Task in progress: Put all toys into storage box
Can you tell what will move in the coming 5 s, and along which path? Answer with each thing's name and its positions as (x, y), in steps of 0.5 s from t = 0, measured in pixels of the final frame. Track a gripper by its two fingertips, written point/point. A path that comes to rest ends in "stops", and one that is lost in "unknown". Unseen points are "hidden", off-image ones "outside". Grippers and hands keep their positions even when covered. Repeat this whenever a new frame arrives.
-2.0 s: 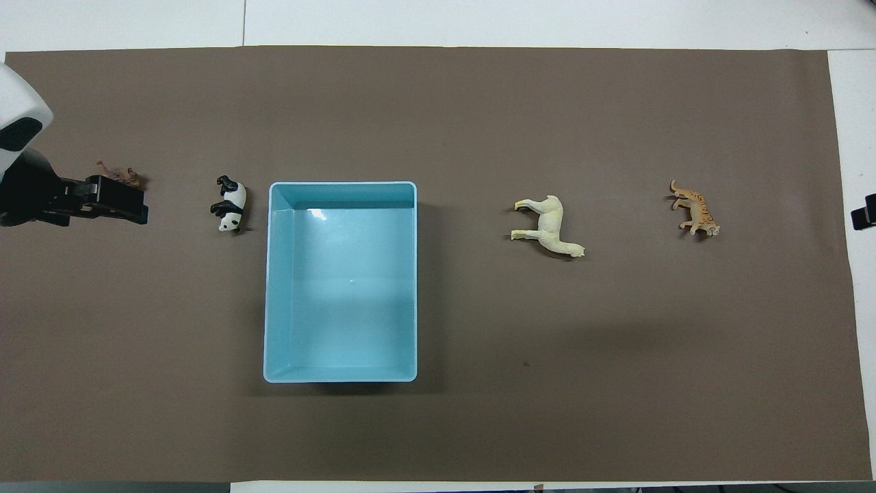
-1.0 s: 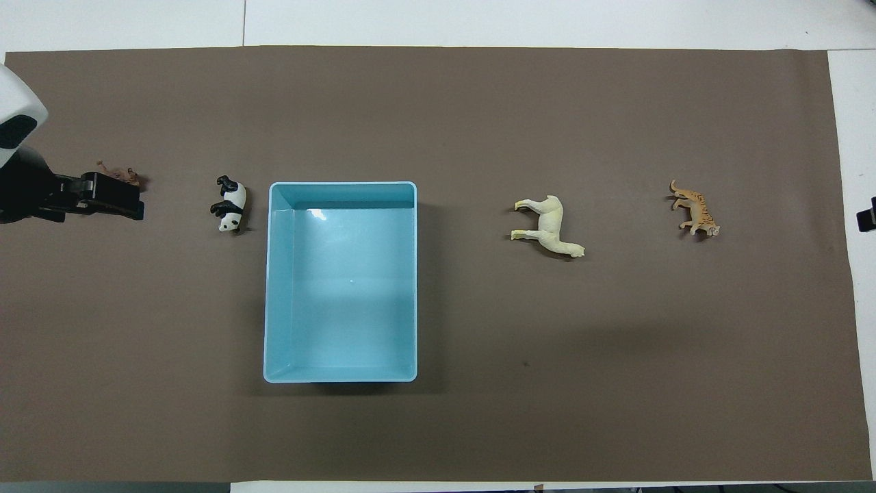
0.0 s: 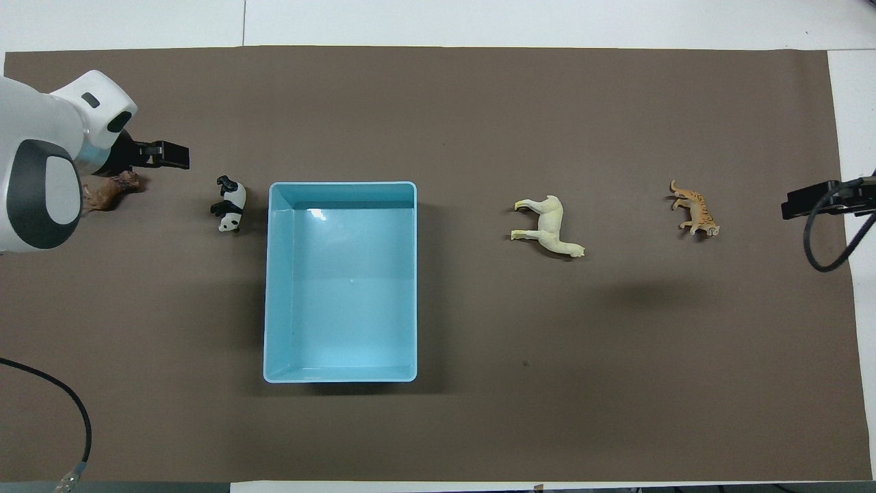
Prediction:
black and white panda toy: (230, 204) (230, 204) (226, 204) (206, 192) (292, 244) (341, 260) (353, 256) (353, 256) hidden hidden hidden
orange tiger toy: (695, 211) (695, 211) (695, 211) (695, 211) (695, 211) (690, 213) (686, 214) (601, 173) hidden hidden (328, 299)
robot's left gripper: (207, 167)/(157, 167) (241, 197)/(195, 195) (233, 199)/(207, 197) (196, 173)/(173, 175) (319, 232)/(295, 234) (314, 233)/(263, 238) (164, 175)/(108, 169) (118, 137)/(62, 124) (119, 166)/(72, 139) (112, 180)/(71, 145) (116, 200)/(77, 167)
robot's right gripper: (812, 199)/(751, 205) (754, 192)/(702, 207) (732, 189)/(685, 207) (722, 195)/(677, 212) (719, 201)/(675, 218) (701, 211)/(673, 219) (693, 211)/(678, 215) (613, 179)/(593, 182) (374, 252)/(350, 250) (359, 279)/(331, 277) (426, 248)/(367, 237)

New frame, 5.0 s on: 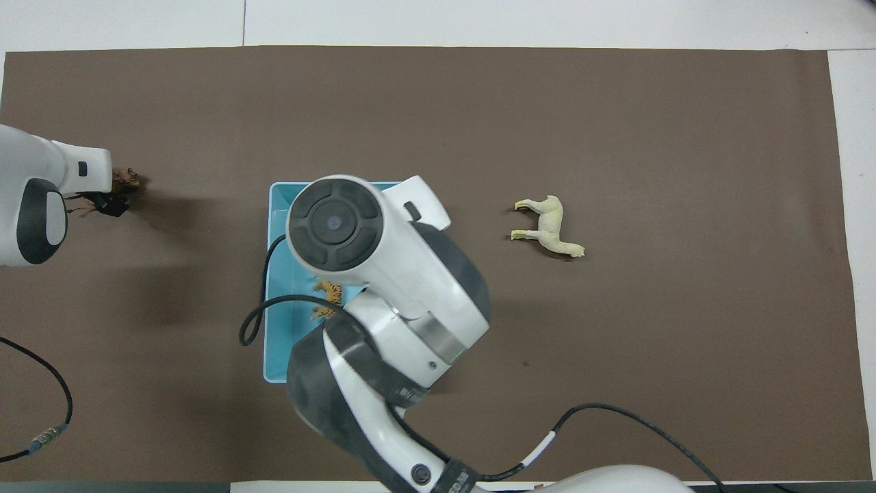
brown lion toy: (109, 189) (109, 189) (101, 172) (163, 180) (282, 231) (336, 278) (343, 294) (344, 296) (344, 296) hidden hidden
cream llama toy: (549, 227) (549, 227) (549, 227) (549, 227) (549, 227) (545, 222) (532, 206) (485, 209) hidden hidden hidden
robot's left gripper: (116, 201)/(77, 168) (117, 199)/(92, 180) (98, 182)/(82, 172) (207, 195)/(187, 190) (320, 254)/(301, 251) (343, 271)/(309, 267) (328, 240)/(270, 238) (243, 200)/(178, 208) (181, 193)/(110, 202) (168, 201)/(95, 210) (154, 204)/(80, 214)
robot's right gripper: (434, 243)/(374, 232) (545, 200)/(490, 190) (576, 217)/(527, 209) (574, 219)/(528, 212) (568, 220)/(532, 214) (557, 215)/(534, 212) (545, 194)/(516, 190) (466, 212)/(435, 207) (381, 252)/(350, 247) (372, 267)/(342, 261) (366, 274)/(328, 265)

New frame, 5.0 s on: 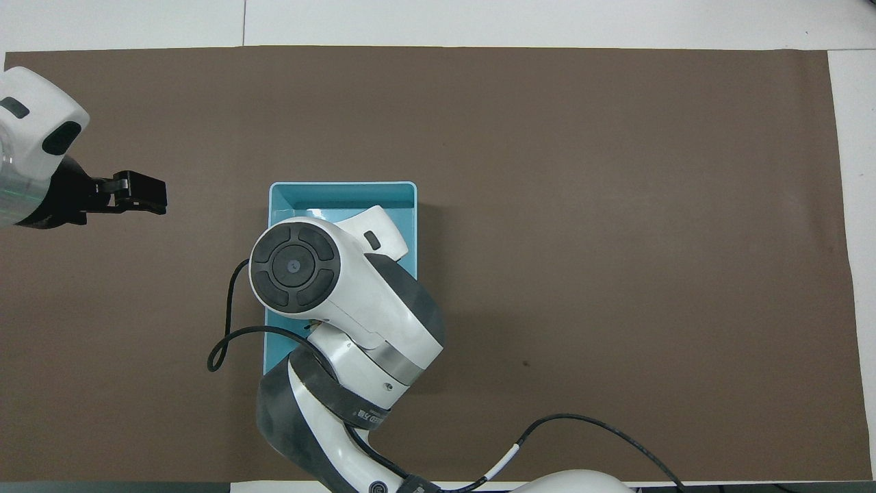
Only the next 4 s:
robot's left gripper: (153, 204)/(79, 214) (133, 203)/(59, 214) (132, 198)/(57, 209) (137, 201)/(62, 211) (140, 206)/(66, 215) (150, 210)/(76, 218) stops
robot's right gripper: (368, 274)/(326, 264) (445, 230)/(385, 209) (640, 132)/(572, 118) (833, 125)/(759, 126) outside/(837, 202) outside/(865, 232) outside outside/(875, 222) outside/(858, 230)

